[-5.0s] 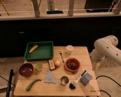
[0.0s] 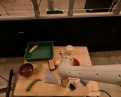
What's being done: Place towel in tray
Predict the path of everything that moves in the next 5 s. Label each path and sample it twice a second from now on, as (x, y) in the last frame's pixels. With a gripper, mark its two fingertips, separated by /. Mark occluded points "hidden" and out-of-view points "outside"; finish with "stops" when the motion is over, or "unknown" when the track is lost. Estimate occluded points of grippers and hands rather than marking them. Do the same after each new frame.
grey folded towel: (50, 78) (50, 78) (50, 78) (49, 78) (49, 78) (49, 78) (49, 78) (49, 77) (49, 77) (48, 76) (48, 75)
stainless steel cup: (64, 81) (63, 79) (62, 78) (61, 77) (61, 77) (61, 77) (60, 78) (59, 78) stops
robot's right gripper: (65, 85)/(58, 71) (62, 85)/(55, 72) (58, 86)/(52, 74) (57, 85)/(51, 74) (57, 86)/(51, 74) (55, 85)/(48, 73) (53, 85)/(46, 73) (51, 83)/(47, 76) (50, 80)/(49, 79) (50, 79)/(50, 79) (50, 77)/(49, 76)

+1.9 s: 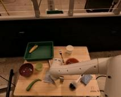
grey folded towel: (49, 78) (49, 78) (49, 78) (49, 77) (49, 77) (49, 76) (48, 75) (48, 73) (48, 71) (48, 69) (47, 66)
stainless steel cup: (61, 77) (61, 77) (60, 78) (59, 78) (58, 78) stops
robot's right gripper: (57, 86)/(51, 74) (56, 85)/(49, 73) (53, 85)/(46, 73) (52, 84)/(47, 76) (50, 80)/(49, 78) (50, 79)/(49, 79) (50, 77)/(49, 76) (51, 74)/(51, 73) (51, 69)/(50, 69) (48, 66)/(48, 65) (48, 63)/(47, 62)

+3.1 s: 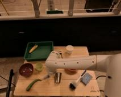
grey folded towel: (48, 75) (48, 73) (48, 70) (47, 68) (47, 66) (47, 63) (47, 61) (46, 58) (46, 56) (46, 54) (46, 51)
robot's right gripper: (50, 77)/(49, 76) (52, 73)/(51, 72) (51, 69)/(50, 68) (49, 66)/(48, 65) (47, 63)/(47, 62) (46, 60)/(46, 60) (46, 57)/(46, 57) (47, 55)/(46, 55) (47, 53)/(46, 53) stops

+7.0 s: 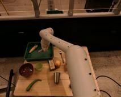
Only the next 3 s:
grey folded towel: (44, 50) (43, 50) (43, 50) (46, 52) stops
robot's right gripper: (44, 52)/(44, 51) (45, 53)/(42, 49) (46, 55)/(39, 47) (46, 55)/(39, 47) (46, 55)/(39, 47) (47, 55)/(40, 47) (48, 54)/(40, 47)

